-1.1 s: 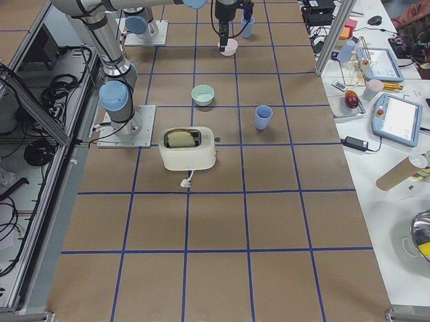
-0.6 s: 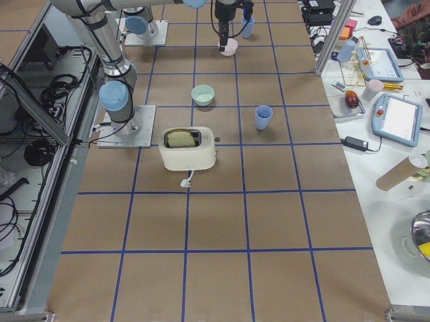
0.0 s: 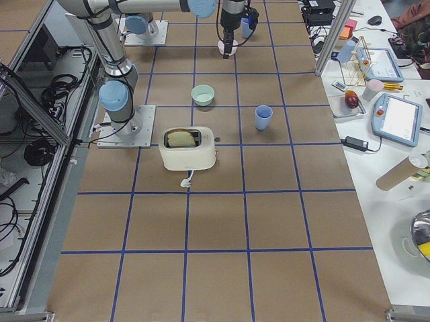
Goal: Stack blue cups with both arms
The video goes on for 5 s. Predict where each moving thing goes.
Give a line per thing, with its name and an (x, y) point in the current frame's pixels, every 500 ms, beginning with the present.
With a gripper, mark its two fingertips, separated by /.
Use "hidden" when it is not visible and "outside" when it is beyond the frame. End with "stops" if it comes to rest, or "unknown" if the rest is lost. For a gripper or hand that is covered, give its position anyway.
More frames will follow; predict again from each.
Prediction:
blue cup: (263, 117) (263, 117) (263, 117) (263, 117) (263, 117) (261, 112) (259, 106) (257, 101) (255, 96) (253, 92) (252, 90)
blue cup: (247, 27) (247, 27) (247, 27) (247, 27) (247, 27) hidden hidden hidden hidden (214, 62) (214, 64)
right gripper: (226, 58)/(226, 51) (246, 80)/(246, 72) (266, 101)/(266, 93) (281, 120)/(279, 111) (270, 125)/(269, 116) (267, 118)/(266, 111) (265, 112)/(264, 106) (262, 105)/(262, 100) (260, 100)/(260, 96) (257, 96)/(257, 91) (256, 94)/(256, 90)
left gripper: outside outside outside (249, 11)/(249, 6) (253, 28)/(252, 22) (254, 30)/(253, 26) (254, 33)/(254, 29) (255, 36)/(255, 32) (240, 47)/(240, 43) (223, 59)/(224, 55) (220, 59)/(221, 54)

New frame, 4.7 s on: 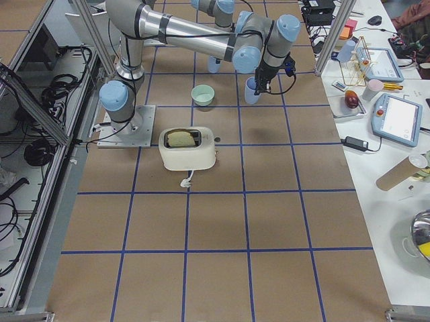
blue cup: (252, 91) (252, 90) (251, 90) (244, 71) (233, 52) (223, 46) (218, 48) (216, 51) (215, 55) (215, 58) (214, 60)
right gripper: (257, 95)/(257, 90) (256, 94)/(256, 90) (256, 94)/(256, 89) (248, 75)/(248, 70) (237, 55)/(237, 50) (226, 48)/(227, 44) (222, 50)/(223, 46) (220, 52)/(221, 48) (222, 53)/(223, 48) (224, 54)/(224, 48) (229, 56)/(229, 49)
left gripper: (218, 63)/(219, 59) (221, 57)/(222, 52) (224, 51)/(225, 45) outside outside outside outside outside outside outside outside

